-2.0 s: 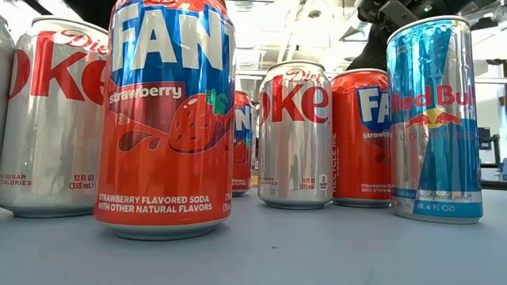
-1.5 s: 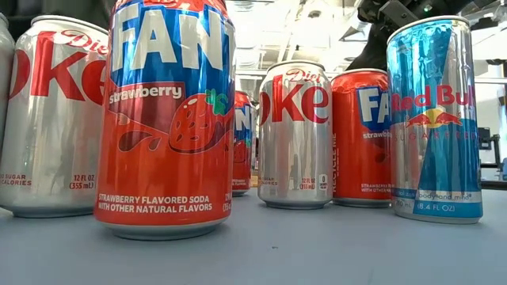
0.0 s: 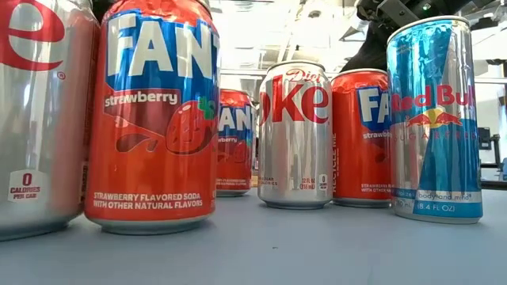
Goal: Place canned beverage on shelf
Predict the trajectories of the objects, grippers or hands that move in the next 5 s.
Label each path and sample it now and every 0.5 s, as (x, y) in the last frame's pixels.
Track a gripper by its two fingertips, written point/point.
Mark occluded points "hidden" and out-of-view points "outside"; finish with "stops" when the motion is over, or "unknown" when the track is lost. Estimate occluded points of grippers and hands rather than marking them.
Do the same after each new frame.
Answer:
left gripper: (119, 48)/(174, 48) (139, 51)/(185, 46) (158, 55)/(196, 45) (178, 59)/(208, 44) (188, 74)/(228, 52) (192, 85)/(237, 61) (187, 84)/(231, 63) (185, 75)/(229, 51) (189, 68)/(233, 43) (185, 72)/(229, 53) (181, 76)/(225, 62)
right gripper: (328, 83)/(345, 91) (328, 83)/(345, 91) (328, 83)/(345, 91) (328, 83)/(345, 91) (328, 83)/(345, 91) (328, 83)/(345, 91) (328, 83)/(345, 91) (327, 83)/(344, 91) (323, 82)/(340, 91) (308, 79)/(326, 89) (293, 76)/(312, 87)

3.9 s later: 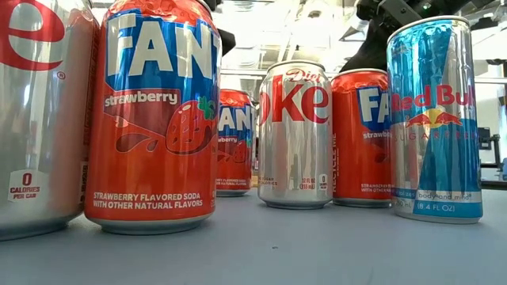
left gripper: (190, 67)/(234, 41) (186, 71)/(230, 51) (182, 75)/(226, 60) (178, 79)/(222, 70) (168, 76)/(205, 68) (154, 75)/(192, 67) (151, 75)/(190, 67) (153, 78)/(192, 70) stops
right gripper: (326, 83)/(343, 91) (311, 80)/(329, 89) (296, 76)/(315, 87) (281, 73)/(301, 85) (281, 73)/(301, 85) (281, 73)/(301, 85) (283, 73)/(302, 85) (287, 75)/(305, 86) stops

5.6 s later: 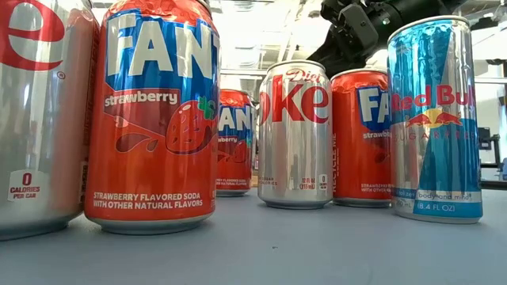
left gripper: (154, 79)/(194, 71) (154, 83)/(194, 75) (158, 95)/(198, 87) (158, 95)/(198, 87) (158, 95)/(198, 87) (158, 93)/(198, 86) (159, 90)/(199, 83) (162, 105)/(201, 100) (164, 119)/(204, 117) (166, 131)/(206, 131) (166, 131)/(206, 131)
right gripper: (290, 76)/(308, 87) (290, 76)/(308, 87) (291, 76)/(309, 87) (294, 78)/(311, 89) (296, 79)/(313, 89) (297, 79)/(314, 90) (299, 81)/(316, 92) (301, 85)/(318, 94) (302, 88)/(319, 97) stops

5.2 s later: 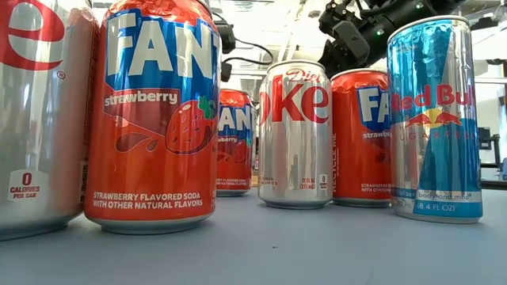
left gripper: (166, 131)/(206, 131) (166, 131)/(206, 131) (166, 131)/(206, 131) (166, 131)/(206, 131) (166, 131)/(206, 131) (168, 118)/(207, 118) (173, 99)/(211, 99) (175, 106)/(214, 106) (177, 119)/(216, 119) (178, 132)/(217, 132) (178, 135)/(218, 135)
right gripper: (303, 91)/(321, 99) (303, 91)/(321, 99) (303, 91)/(321, 99) (306, 94)/(323, 101) (307, 94)/(323, 101) (307, 94)/(323, 101) (309, 96)/(326, 103) (310, 97)/(327, 105) stops

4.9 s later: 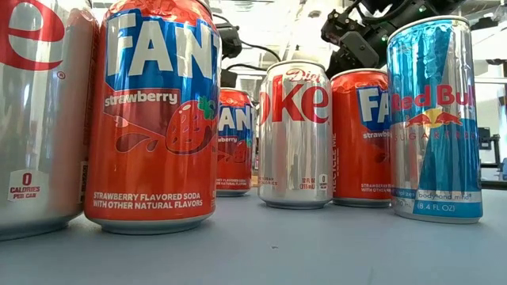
left gripper: (178, 135)/(218, 135) (178, 135)/(218, 135) (180, 138)/(220, 138) (182, 142)/(221, 142) (182, 142)/(222, 142) (182, 142)/(222, 142) (182, 142)/(222, 142) outside outside outside (242, 48)/(318, 18)
right gripper: (312, 100)/(329, 107) (312, 100)/(329, 107) (313, 100)/(329, 108) (313, 101)/(330, 108) (313, 101)/(330, 108) (313, 100)/(330, 107) (314, 95)/(330, 100) (314, 74)/(327, 67) (315, 53)/(325, 35) (356, 11)/(364, 0) outside

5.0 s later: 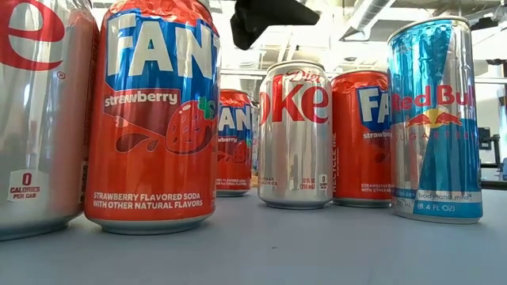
blue and silver Red Bull can: (434, 120) (434, 120) (434, 120) (434, 120) (435, 120) (433, 120) (433, 38) (418, 10) (401, 0) (398, 0) (382, 0)
left gripper: (242, 48)/(318, 18) (253, 30)/(317, 0) (243, 23)/(304, 0) (236, 26)/(297, 0) (233, 27)/(294, 0) (232, 27)/(293, 0) (234, 12)/(293, 0) outside outside outside outside
right gripper: outside outside (417, 3)/(413, 24) (404, 8)/(412, 28) (405, 47)/(409, 61) (398, 63)/(402, 72) (396, 13)/(400, 15) outside outside outside outside

